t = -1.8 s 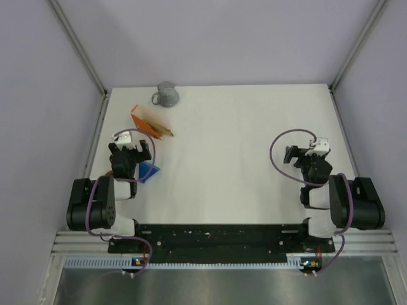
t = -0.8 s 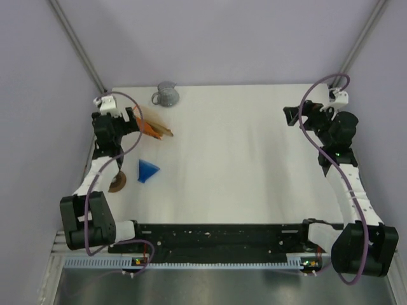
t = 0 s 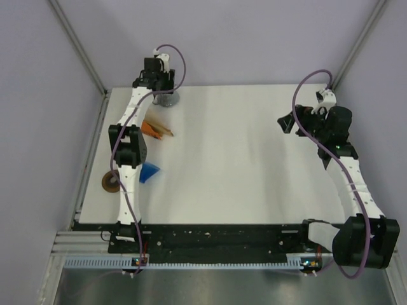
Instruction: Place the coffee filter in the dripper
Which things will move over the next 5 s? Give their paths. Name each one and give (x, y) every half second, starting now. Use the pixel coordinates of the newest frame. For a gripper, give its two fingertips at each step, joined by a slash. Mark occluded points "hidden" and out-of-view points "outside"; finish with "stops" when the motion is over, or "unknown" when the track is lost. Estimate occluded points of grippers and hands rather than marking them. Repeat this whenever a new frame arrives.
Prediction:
glass carafe: (167, 95) (167, 95) (169, 99) (199, 121) (217, 144) (216, 152) stops
robot's left gripper: (159, 87)/(171, 89) (170, 85)/(180, 89) (175, 93)/(175, 93) (201, 113)/(201, 114) (224, 153)/(225, 154) (223, 154)/(225, 158) (215, 126)/(222, 139) (108, 137)/(123, 139) (96, 181)/(105, 180) (105, 176)/(111, 174) (109, 175)/(114, 174)
robot's right gripper: (279, 119)/(298, 120) (278, 124)/(298, 124) (278, 126)/(298, 125) (280, 124)/(300, 123) (283, 122)/(304, 118) (283, 121)/(305, 118) (283, 122)/(305, 118) (277, 123)/(296, 119) (270, 120)/(289, 116) stops

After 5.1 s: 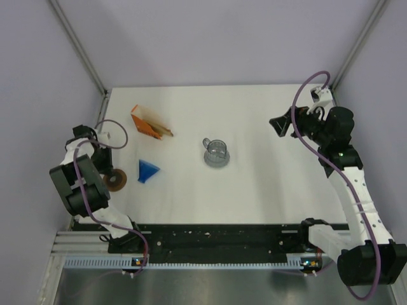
brown wooden ring: (114, 180) (114, 180) (114, 181) (114, 181) (114, 179) (135, 143) (167, 132) (178, 131) (181, 132) (181, 132) (207, 135)
robot's left gripper: (111, 174)/(113, 174) (109, 173)/(110, 173) (105, 173)/(110, 173) (106, 182)/(111, 182) (110, 179)/(110, 179) (116, 137)/(116, 137) (167, 129)/(167, 129) (181, 129)/(181, 129) (182, 130)/(182, 130) (178, 130)/(181, 132) (151, 125)/(165, 125)
robot's right gripper: (271, 120)/(289, 117) (272, 120)/(290, 116) (271, 120)/(290, 116) (270, 118)/(289, 114) (269, 118)/(288, 114) (232, 133)/(248, 117) (199, 150)/(207, 129) (182, 134)/(189, 119) (180, 127)/(186, 116) (186, 124)/(188, 120) (215, 131)/(219, 128)

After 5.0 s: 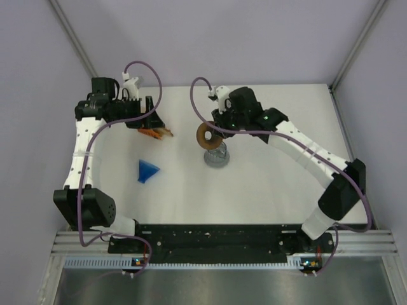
glass carafe: (216, 153) (216, 153) (216, 153) (216, 153) (215, 154) (207, 159) stops
brown wooden ring: (209, 135) (210, 137) (214, 146) (215, 147) (213, 147) (204, 153) (207, 152) stops
robot's left gripper: (150, 124)/(164, 125) (148, 125)/(163, 125) (148, 125)/(162, 126) (148, 125)/(162, 126) (148, 125)/(162, 126) (148, 128)/(162, 129) (148, 128)/(162, 129) (148, 128)/(162, 130) (138, 146)/(153, 148) (135, 157)/(150, 156) (139, 169)/(145, 169)
robot's right gripper: (216, 131)/(219, 128) (217, 133)/(221, 130) (220, 144)/(223, 141) (220, 144)/(226, 139) (217, 143)/(223, 138) (206, 150)/(209, 145) (210, 148)/(214, 143) (207, 151)/(213, 142) (210, 137)/(219, 127) (217, 142)/(227, 133) (219, 143)/(229, 133)

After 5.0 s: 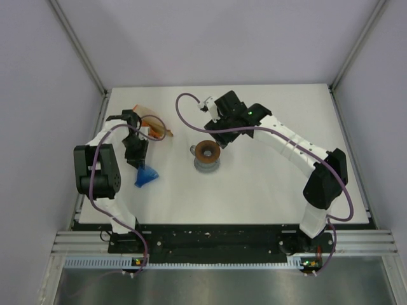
blue cone dripper: (146, 175) (152, 160) (177, 136) (190, 134) (209, 131) (236, 128) (244, 128) (239, 133) (213, 140) (206, 143) (205, 146)
robot's left gripper: (140, 169)/(143, 169) (147, 155)/(147, 155) (181, 131)/(181, 131) (186, 127)/(186, 127) (183, 115)/(193, 118) (195, 125)/(195, 125) (196, 148)/(196, 148) (191, 156)/(191, 156) (171, 132)/(180, 132) (188, 136)/(197, 136) (195, 145)/(195, 145)
robot's right gripper: (219, 143)/(229, 133) (216, 142)/(226, 133) (193, 127)/(203, 121) (195, 130)/(196, 130) (212, 129)/(213, 129) (249, 120)/(250, 120) (253, 122)/(254, 122) (249, 127)/(249, 126) (216, 134)/(216, 133) (210, 139)/(211, 139) (209, 140)/(210, 140)

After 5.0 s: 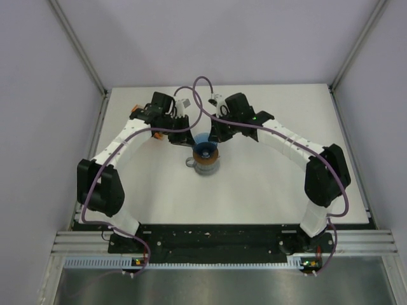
robot's left gripper: (195, 145)/(195, 145) (195, 147)/(195, 147) (196, 146)/(196, 146) (193, 142)/(197, 142) (176, 126)/(184, 125) (157, 119)/(164, 123) (157, 132)/(161, 137) (155, 127)/(158, 132) (153, 121)/(157, 127) (155, 121)/(159, 128) (149, 115)/(154, 122)
robot's right gripper: (209, 140)/(210, 140) (209, 141)/(210, 141) (209, 141)/(210, 140) (206, 142)/(209, 141) (203, 133)/(211, 128) (216, 133)/(223, 128) (218, 136)/(226, 130) (220, 134)/(228, 129) (219, 136)/(227, 130) stops

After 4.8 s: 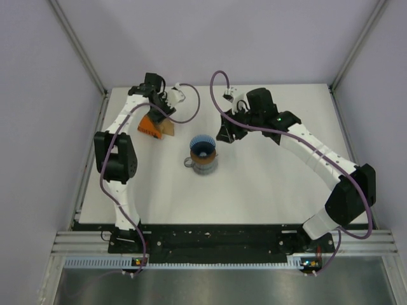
orange box of coffee filters: (154, 124) (153, 124) (153, 123) (152, 124) (151, 125) (152, 125) (153, 125) (156, 121) stops
robot's left gripper: (155, 117)/(160, 123) (145, 109)/(152, 118) (143, 105)/(150, 114) (142, 109)/(149, 118) (145, 115)/(148, 119) (146, 115)/(146, 115) (146, 113)/(146, 113) (137, 106)/(146, 110) (146, 106)/(161, 111) (149, 107)/(161, 112) (148, 106)/(157, 112)

